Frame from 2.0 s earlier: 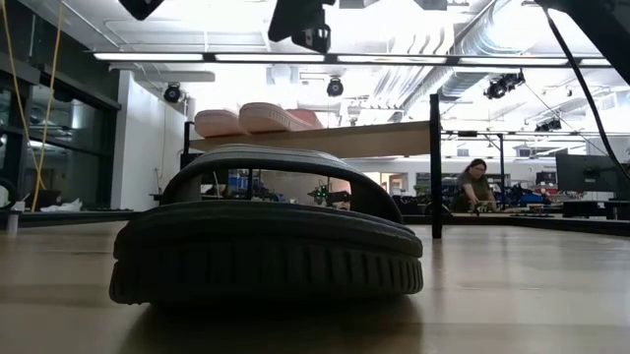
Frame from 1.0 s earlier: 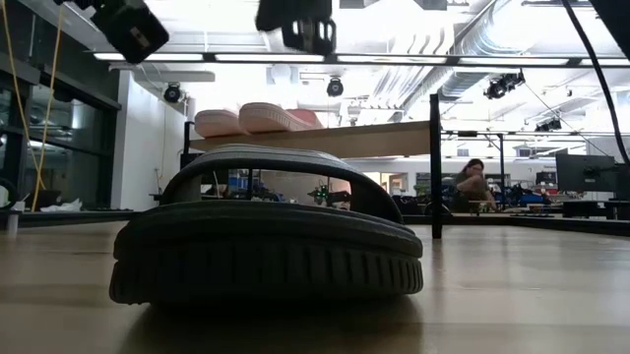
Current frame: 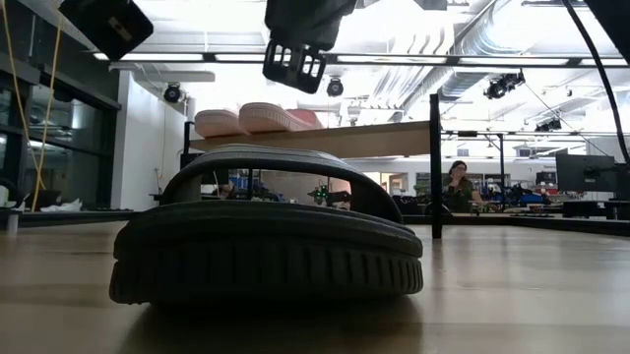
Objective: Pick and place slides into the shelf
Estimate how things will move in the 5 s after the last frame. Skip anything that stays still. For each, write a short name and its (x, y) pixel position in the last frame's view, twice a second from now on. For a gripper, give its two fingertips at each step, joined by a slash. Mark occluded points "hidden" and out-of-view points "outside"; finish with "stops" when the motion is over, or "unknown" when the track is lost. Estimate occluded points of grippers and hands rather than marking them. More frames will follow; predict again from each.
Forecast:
robot's right gripper: (283, 40)/(283, 41) (252, 83)/(252, 83) (250, 96)/(250, 96) (249, 93)/(249, 93) (265, 101)/(267, 108) (259, 101)/(273, 128) (249, 99)/(264, 124) (256, 109)/(259, 114) (255, 100)/(260, 111) (247, 96)/(260, 120) (247, 86)/(260, 115)

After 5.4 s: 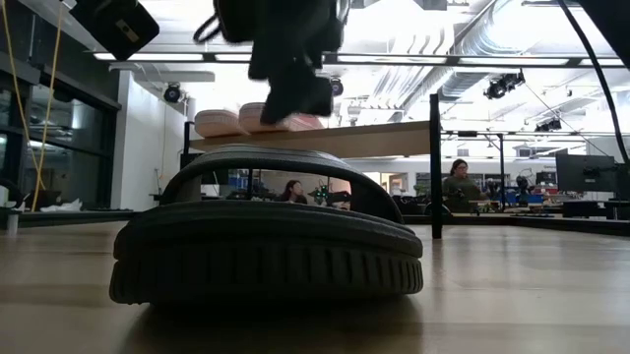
black slide sandal: (267, 226) (267, 226) (267, 227) (267, 230) (260, 234) (237, 224) (241, 172) (249, 89) (274, 61) (303, 85) (327, 87)
robot's right gripper: (259, 83)/(268, 123) (271, 111)/(280, 153) (257, 103)/(265, 152) (271, 142)/(279, 188) (273, 176)/(278, 207) (265, 186)/(266, 188) (253, 130)/(253, 132) (258, 56)/(258, 58) (278, 33)/(278, 34) (304, 74)/(304, 75) (320, 64)/(320, 65)

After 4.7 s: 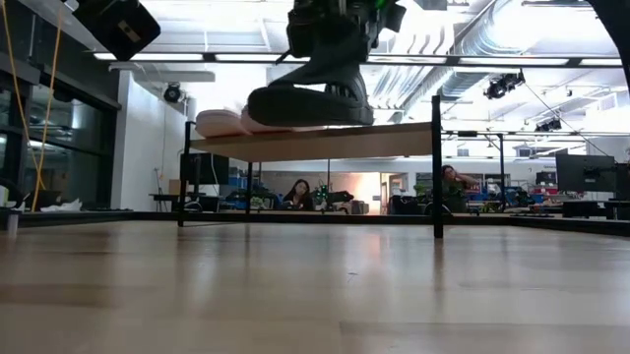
black slide sandal: (315, 94) (335, 81) (354, 83) (370, 98) (384, 91) (392, 92) (392, 99) (392, 102) stops
robot's left gripper: outside outside (110, 2)/outside (110, 3)/outside (110, 3)/outside (115, 6)/outside stops
robot's right gripper: (309, 79)/(309, 80) (330, 52)/(330, 54) (355, 73)/(355, 74) (368, 88)/(368, 89) (379, 82)/(379, 82) (388, 78)/(388, 79) (388, 89)/(388, 89) (390, 86)/(390, 95) (392, 88)/(393, 99) (393, 89)/(394, 100) (395, 96)/(397, 106)

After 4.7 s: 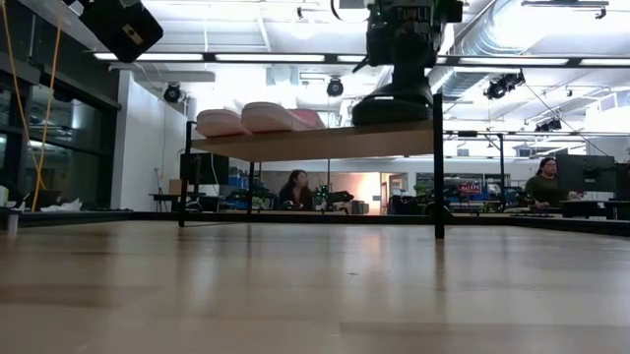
robot's left gripper: (115, 7)/outside (116, 7)/outside (116, 7)/outside (115, 7)/outside (117, 8)/outside (61, 26)/outside outside outside outside outside outside
robot's right gripper: (394, 92)/(395, 102) (395, 90)/(396, 101) (396, 92)/(397, 102) (395, 85)/(398, 95) (395, 65)/(397, 75) (380, 43)/(382, 54) (360, 6)/(358, 19) (355, 15)/(354, 25) (356, 10)/(355, 20) (352, 20)/(351, 30) (344, 30)/(342, 40)

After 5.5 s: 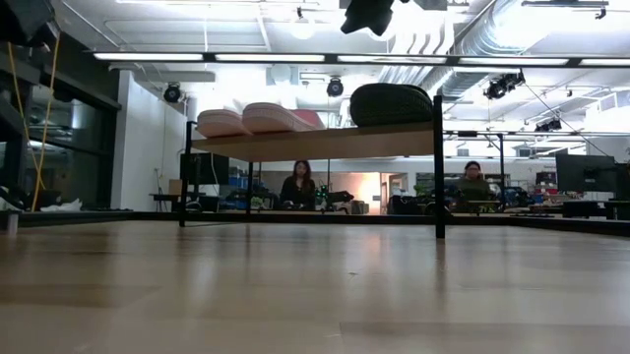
black slide sandal: (4, 124) (5, 121) (6, 117) (12, 84) (39, 74) (44, 20) (75, 16) (106, 11) (128, 10) (182, 10) (253, 12)
robot's right gripper: (346, 19)/(343, 30) (343, 16)/(339, 27) (342, 16)/(339, 26) (342, 16)/(339, 26) (340, 14)/(337, 25) (325, 9)/(325, 19) outside outside outside outside outside

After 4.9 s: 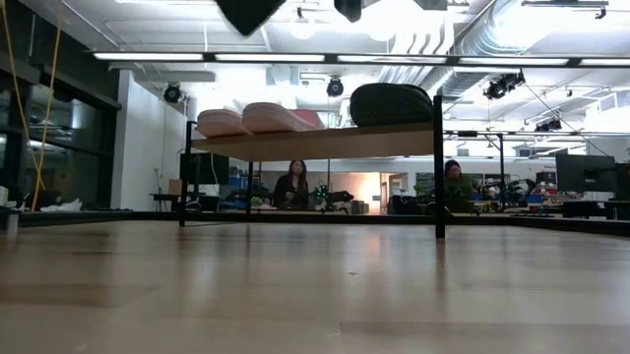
black slide sandal: (391, 105) (391, 105) (391, 105) (391, 105) (391, 105) (391, 105) (391, 105) (391, 105) (391, 105) (379, 104) (367, 103)
black slide sandal: (249, 7) (268, 34) (280, 12) (286, 11) (301, 37) (300, 45) (300, 43) (305, 52) (318, 73) (315, 86) (309, 93)
wooden shelf with black legs: (313, 152) (313, 152) (313, 152) (313, 152) (313, 152) (313, 152) (313, 152) (313, 152) (313, 152) (305, 152) (296, 151)
pink slide sandal: (226, 123) (226, 123) (226, 123) (226, 123) (226, 123) (226, 123) (226, 123) (226, 123) (226, 123) (218, 123) (209, 123)
pink slide sandal: (282, 118) (282, 118) (282, 118) (282, 118) (282, 118) (282, 118) (282, 118) (282, 118) (282, 118) (272, 118) (263, 118)
robot's right gripper: outside outside outside outside (290, 6)/(291, 10) (293, 19)/(295, 22) (304, 25)/(306, 28) (315, 36)/(318, 38) (329, 52)/(332, 54) (322, 68)/(324, 70) (334, 86)/(341, 88)

